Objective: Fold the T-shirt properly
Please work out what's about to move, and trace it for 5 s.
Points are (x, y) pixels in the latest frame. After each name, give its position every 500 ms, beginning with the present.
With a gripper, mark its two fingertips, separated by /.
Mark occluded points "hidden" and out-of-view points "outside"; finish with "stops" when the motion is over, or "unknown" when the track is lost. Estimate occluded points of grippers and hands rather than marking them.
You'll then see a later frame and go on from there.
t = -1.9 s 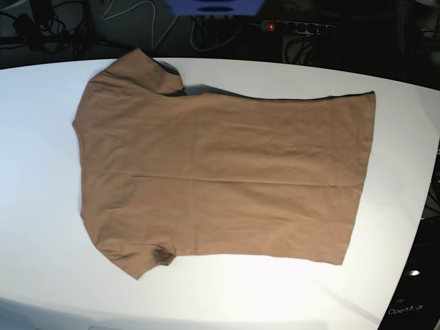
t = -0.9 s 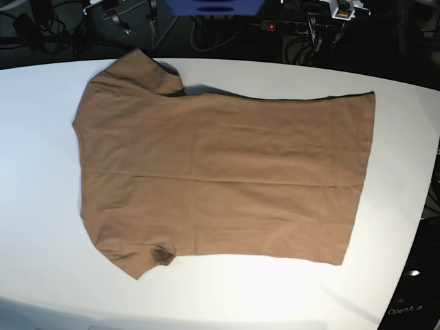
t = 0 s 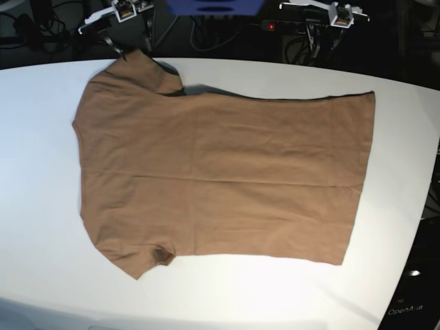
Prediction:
robot's right gripper: (144, 50)/(122, 58) (144, 47)/(123, 55) (138, 52)/(117, 60) (131, 55)/(124, 57) (130, 55)/(126, 57) (126, 55)/(125, 56) (126, 54)/(125, 55) (124, 58)/(122, 58) (122, 62)/(120, 62) stops

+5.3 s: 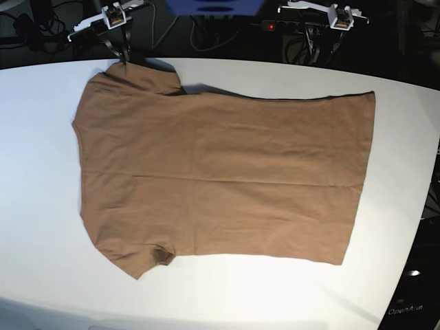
robot's left gripper: (319, 58)/(307, 57) (319, 58)/(307, 56) (319, 58)/(307, 57) (319, 57)/(307, 55) (318, 57)/(306, 55) (318, 57)/(306, 55) (318, 64)/(306, 62) (318, 66)/(306, 64) (325, 68)/(313, 67) (357, 71)/(344, 70) (389, 78)/(362, 80)

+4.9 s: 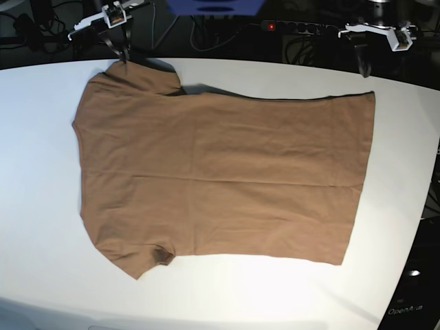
brown T-shirt: (212, 171) (212, 171) (212, 171) (212, 171) (212, 171) (212, 171) (212, 171) (212, 171) (213, 173) (213, 179) (212, 189)
robot's left gripper: (389, 72)/(361, 74) (383, 95)/(356, 98) (383, 92)/(357, 96) (385, 93)/(360, 97) (376, 100)/(351, 103) (368, 102)/(360, 103) (365, 101)/(363, 101) (364, 100)/(362, 100) (371, 106)/(369, 107) (380, 123)/(378, 124) (376, 142)/(374, 142)
robot's right gripper: (122, 61)/(120, 61) (122, 61)/(120, 61) (122, 61)/(120, 61) (122, 61)/(120, 61) (122, 61)/(120, 61) (122, 61)/(120, 61) (122, 61)/(120, 61) (113, 72)/(111, 72) (115, 83)/(113, 84) (112, 110)/(110, 111) (103, 150)/(101, 150)

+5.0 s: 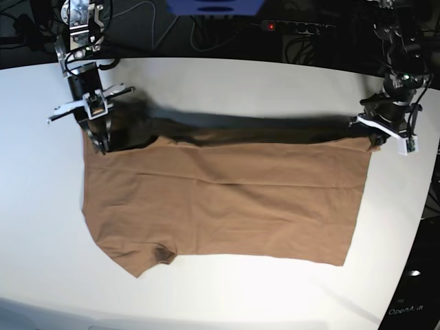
brown T-shirt: (212, 189) (212, 194) (211, 198) (210, 199) (210, 199) (210, 199) (210, 199) (210, 199) (209, 199) (209, 199) (206, 196)
robot's left gripper: (376, 142)/(374, 142) (373, 162)/(371, 162) (376, 185)/(374, 186) (368, 201)/(366, 201) (370, 201)/(368, 201) (381, 198)/(355, 203) (381, 196)/(355, 202) (368, 193)/(341, 196) (346, 188)/(341, 188) (344, 183)/(343, 183) (343, 175)/(342, 175)
robot's right gripper: (103, 150)/(101, 150) (108, 174)/(106, 174) (108, 190)/(106, 190) (109, 196)/(107, 197) (109, 200)/(107, 200) (117, 195)/(98, 202) (116, 192)/(97, 199) (111, 195)/(93, 201) (107, 179)/(106, 179) (108, 167)/(107, 168) (102, 154)/(101, 154)

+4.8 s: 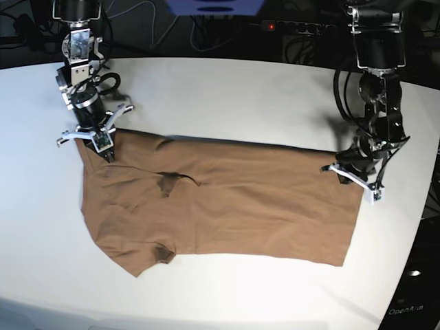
brown T-shirt: (208, 199) (202, 192) (196, 179) (191, 165) (190, 158) (192, 155) (192, 155) (194, 155) stops
robot's left gripper: (344, 179)/(343, 179) (339, 166)/(338, 166) (327, 143)/(325, 143) (325, 131)/(324, 131) (324, 117)/(323, 117) (331, 116)/(329, 116) (331, 117)/(329, 118) (331, 119)/(330, 120) (333, 120)/(331, 120) (339, 128)/(338, 128) (388, 181)/(387, 182)
robot's right gripper: (107, 159)/(106, 159) (99, 145)/(98, 145) (97, 136)/(96, 136) (80, 118)/(79, 119) (81, 112)/(80, 112) (80, 111)/(79, 111) (80, 112)/(79, 112) (69, 115)/(68, 115) (64, 113)/(63, 113) (64, 112)/(63, 112) (65, 201)/(64, 201)

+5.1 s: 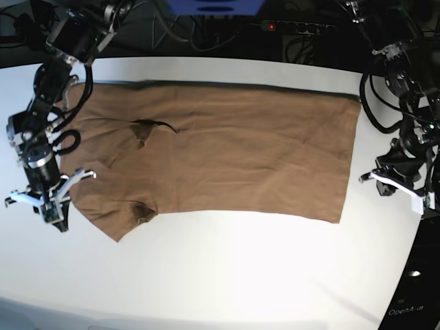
robot's left gripper: (387, 188)/(385, 189) (375, 197)/(374, 197) (380, 211)/(356, 214) (375, 212)/(351, 214) (376, 210)/(352, 212) (377, 210)/(353, 211) (376, 211)/(352, 213) (375, 205)/(350, 206) (374, 205)/(349, 206) (374, 204)/(349, 205) (373, 201)/(349, 202)
robot's right gripper: (62, 222)/(61, 223) (86, 224)/(70, 231) (92, 228)/(71, 237) (106, 220)/(86, 229) (109, 217)/(92, 224) (113, 217)/(97, 222) (106, 218)/(104, 219) (95, 217)/(93, 218) (89, 225)/(75, 231) (86, 225)/(71, 231) (89, 216)/(76, 221)

